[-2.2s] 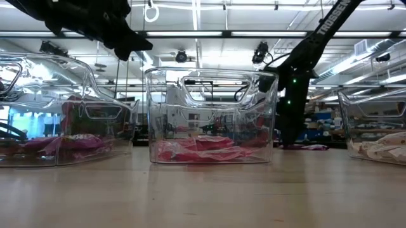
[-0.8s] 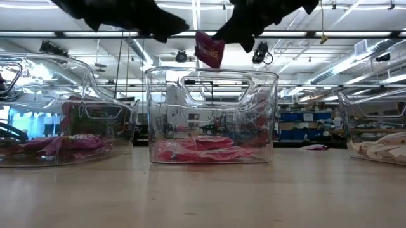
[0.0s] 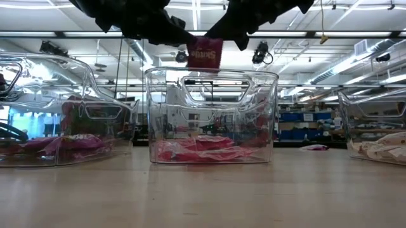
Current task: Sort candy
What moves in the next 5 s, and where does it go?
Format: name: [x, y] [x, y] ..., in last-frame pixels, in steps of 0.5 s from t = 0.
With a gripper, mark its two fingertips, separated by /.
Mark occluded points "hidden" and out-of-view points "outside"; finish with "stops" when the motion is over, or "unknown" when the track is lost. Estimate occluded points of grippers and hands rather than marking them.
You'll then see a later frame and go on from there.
purple Skittles packet: [204, 54] [158, 64] [56, 79] [37, 117] [30, 134] [30, 138] [30, 142] stops
purple Skittles packet: [315, 148] [315, 148] [315, 148] [315, 148] [315, 148] [315, 148] [315, 148] [302, 148] [290, 148] [287, 148] [280, 144]
robot's left gripper: [196, 40]/[194, 40] [171, 38]/[171, 38] [70, 56]/[70, 56] [53, 102]/[49, 99] [96, 97]/[84, 91] [130, 54]/[129, 53] [133, 49]/[133, 48] [149, 51]/[148, 50] [145, 50]/[145, 50] [140, 55]/[140, 54] [140, 55]/[140, 54]
robot's right gripper: [207, 38]/[207, 38] [223, 43]/[225, 45] [229, 56]/[233, 58] [238, 68]/[242, 70] [263, 93]/[270, 92] [301, 133]/[310, 130] [318, 147]/[326, 144] [314, 147]/[314, 146] [263, 102]/[263, 102] [287, 133]/[294, 132] [287, 153]/[295, 151]

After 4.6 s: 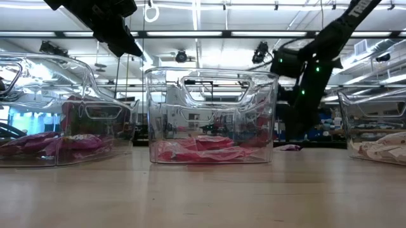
purple Skittles packet: [30, 142] [30, 142] [30, 142] [30, 142] [30, 142] [30, 142] [30, 142] [30, 142] [30, 143] [30, 143] [51, 143]
purple Skittles packet: [287, 148] [278, 143] [265, 125] [250, 98] [234, 71] [192, 65] [144, 65] [89, 88] [82, 132] [82, 132] [96, 133]
clear bin of purple candy: [61, 111] [61, 111] [61, 111] [61, 111] [61, 111] [61, 111] [61, 111] [61, 111] [61, 111] [62, 111] [70, 112]
clear bin of cream-colored candy: [387, 125] [387, 125] [387, 125] [387, 125] [387, 125] [387, 125] [387, 125] [387, 125] [387, 125] [387, 125] [375, 123]
robot's left gripper: [140, 55]/[140, 54] [140, 54]/[140, 54] [169, 57]/[169, 57] [212, 54]/[210, 58] [223, 49]/[222, 55] [217, 53]/[217, 53] [164, 36]/[164, 36] [92, 69]/[91, 69] [97, 82]/[92, 79] [110, 114]/[110, 114] [131, 115]/[131, 115]
robot's right gripper: [287, 139]/[296, 137] [287, 151]/[293, 150] [265, 109]/[265, 109] [245, 74]/[245, 74] [244, 72]/[244, 72] [242, 64]/[244, 65] [248, 48]/[253, 53] [246, 57]/[251, 60] [250, 62]/[253, 64] [320, 69]/[320, 70] [352, 106]/[352, 106]

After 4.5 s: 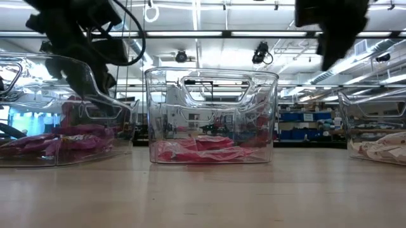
purple Skittles packet: [30, 143] [51, 143] [71, 143] [88, 143] stops
purple Skittles packet: [82, 132] [96, 133] [110, 133] [121, 133] [123, 133] [124, 134] [124, 134] [124, 134] [122, 134] stops
clear bin of purple candy: [62, 111] [70, 112] [78, 114] [84, 115] [87, 116] [89, 116] [89, 116] [89, 116] [86, 116] stops
clear bin of cream-colored candy: [387, 125] [375, 123] [362, 120] [352, 118] [350, 118] [346, 119] [343, 119] [343, 119] [340, 119] stops
robot's left gripper: [110, 114]/[110, 114] [131, 115]/[131, 115] [150, 118]/[150, 118] [169, 109]/[169, 109] [164, 113]/[164, 113] [166, 108]/[166, 108] [163, 95]/[163, 95] [152, 70]/[152, 70] [150, 68]/[150, 68] [155, 56]/[155, 56] [160, 48]/[160, 48]
robot's right gripper: [320, 69]/[320, 70] [352, 106]/[352, 106] [295, 105]/[295, 105] [268, 99]/[268, 99] [271, 119]/[271, 119] [259, 122]/[259, 122] [261, 96]/[261, 96] [384, 86]/[384, 86] [393, 98]/[393, 98] [354, 83]/[354, 83] [277, 52]/[277, 52]

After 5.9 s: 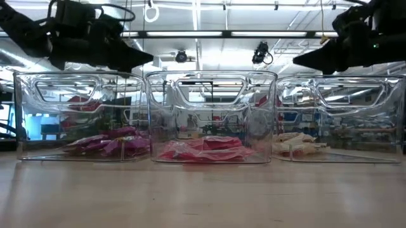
robot's left gripper: [154, 57]/[154, 57] [129, 57]/[129, 57] [123, 58]/[123, 58] [111, 60]/[111, 60] [112, 68]/[112, 68] [112, 68]/[112, 68] [112, 69]/[112, 69] [112, 68]/[112, 68] [112, 66]/[112, 66] [113, 68]/[113, 68] [113, 73]/[113, 73]
robot's right gripper: [293, 63]/[293, 63] [306, 59]/[306, 59] [312, 66]/[312, 66] [314, 68]/[314, 68] [314, 69]/[314, 69] [314, 69]/[314, 69] [314, 69]/[314, 69] [314, 70]/[314, 70] [311, 79]/[311, 79] [309, 70]/[309, 70] [307, 76]/[307, 76]

